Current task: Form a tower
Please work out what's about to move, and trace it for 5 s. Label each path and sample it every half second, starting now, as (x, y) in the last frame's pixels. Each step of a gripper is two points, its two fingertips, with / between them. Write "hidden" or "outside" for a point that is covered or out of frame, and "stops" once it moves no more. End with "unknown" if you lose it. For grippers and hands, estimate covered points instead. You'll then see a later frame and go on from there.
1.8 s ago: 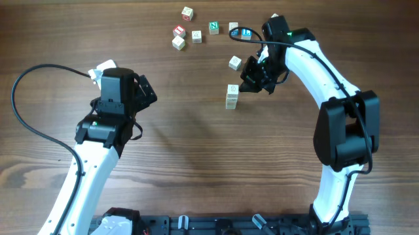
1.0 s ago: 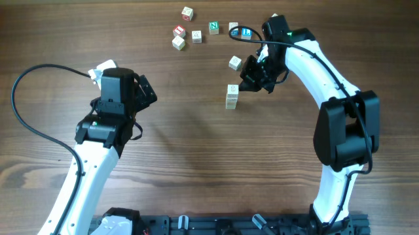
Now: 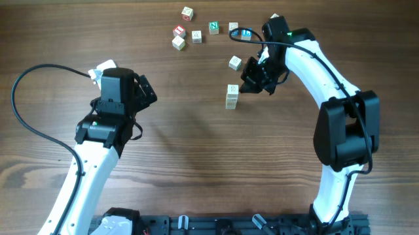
robot's right gripper: (241, 91)/(241, 91) (238, 90)/(239, 90) (258, 84)/(259, 84) (214, 76)/(241, 76) (214, 81)/(240, 78) (217, 90)/(238, 89) (219, 94)/(239, 93) (221, 95)/(237, 95) (224, 97)/(235, 97) stops

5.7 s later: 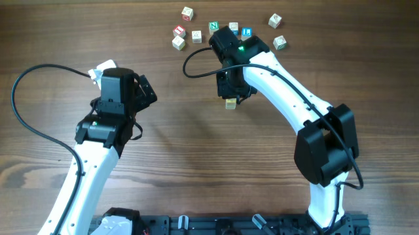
robot's right gripper: (229, 95)/(237, 94) (229, 94)/(237, 94) (228, 95)/(236, 95) (228, 97)/(236, 97) (227, 97)/(237, 97) (224, 97)/(240, 98) (212, 81)/(245, 81) (225, 54)/(252, 62) (231, 63)/(240, 67) (251, 49)/(260, 51) (240, 73)/(251, 74)

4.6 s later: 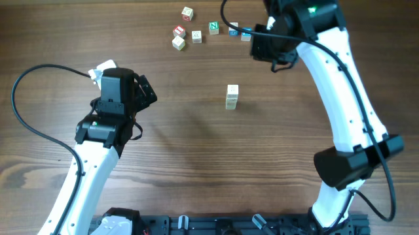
robot's right gripper: (258, 55)/(268, 57) (237, 75)/(249, 75) (233, 84)/(243, 84) (227, 87)/(237, 87) (227, 88)/(236, 89) (228, 87)/(238, 88) (226, 88)/(240, 88) (228, 88)/(237, 88) stops

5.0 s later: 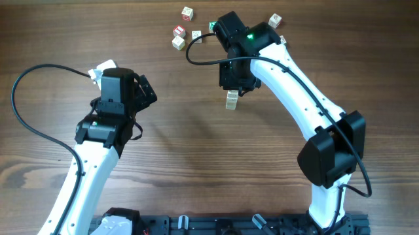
robot's right gripper: (230, 86)/(239, 87) (230, 87)/(239, 88) (229, 88)/(240, 89) (226, 88)/(242, 89) (227, 92)/(239, 93) (226, 92)/(239, 93) (217, 91)/(248, 94) (216, 71)/(251, 74) (286, 49)/(335, 50) (372, 47)/outside (340, 108)/(388, 107)

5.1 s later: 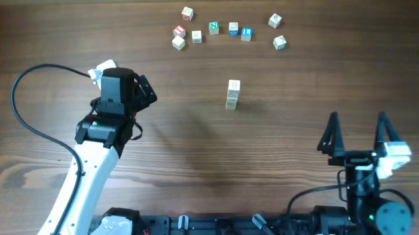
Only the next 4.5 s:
robot's left gripper: (112, 99)/(143, 84) (112, 99)/(143, 84) (112, 99)/(143, 84) (112, 99)/(143, 84) (112, 99)/(143, 84) (106, 102)/(137, 87) (100, 129)/(127, 118) (102, 129)/(131, 121) stops
robot's right gripper: (334, 112)/(380, 111) (321, 117)/(360, 117) (308, 120)/(343, 120) stops

